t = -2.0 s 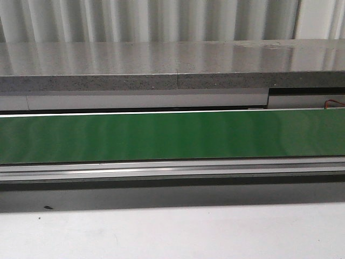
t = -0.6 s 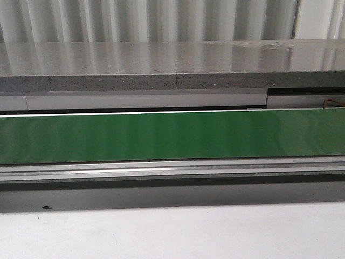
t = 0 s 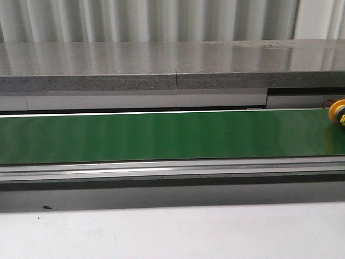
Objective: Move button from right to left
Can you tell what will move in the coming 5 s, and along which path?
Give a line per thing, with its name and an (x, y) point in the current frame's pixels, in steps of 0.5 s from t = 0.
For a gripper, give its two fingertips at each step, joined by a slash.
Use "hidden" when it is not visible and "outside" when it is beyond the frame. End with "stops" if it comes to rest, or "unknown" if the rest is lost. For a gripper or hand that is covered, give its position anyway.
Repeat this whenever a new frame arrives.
push button with yellow cap and blue base: (344, 118) (330, 122) (307, 123) (284, 124) (258, 125) (233, 126) (208, 126) (182, 127) (156, 128) (130, 128) (107, 129)
robot's left gripper: outside outside outside outside outside outside outside outside/(4, 61) (37, 103)/(90, 84) (84, 135)/(135, 122) (75, 148)/(125, 141)

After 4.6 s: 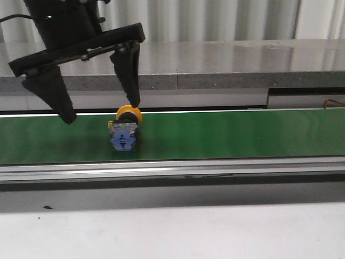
push button with yellow cap and blue base: (125, 128) (103, 129) (81, 129) hidden hidden hidden hidden hidden hidden hidden hidden
robot's left gripper: (81, 138)/(132, 127) (69, 147)/(117, 142) (72, 151)/(95, 150) (52, 95)/(74, 93) outside outside outside outside outside outside outside

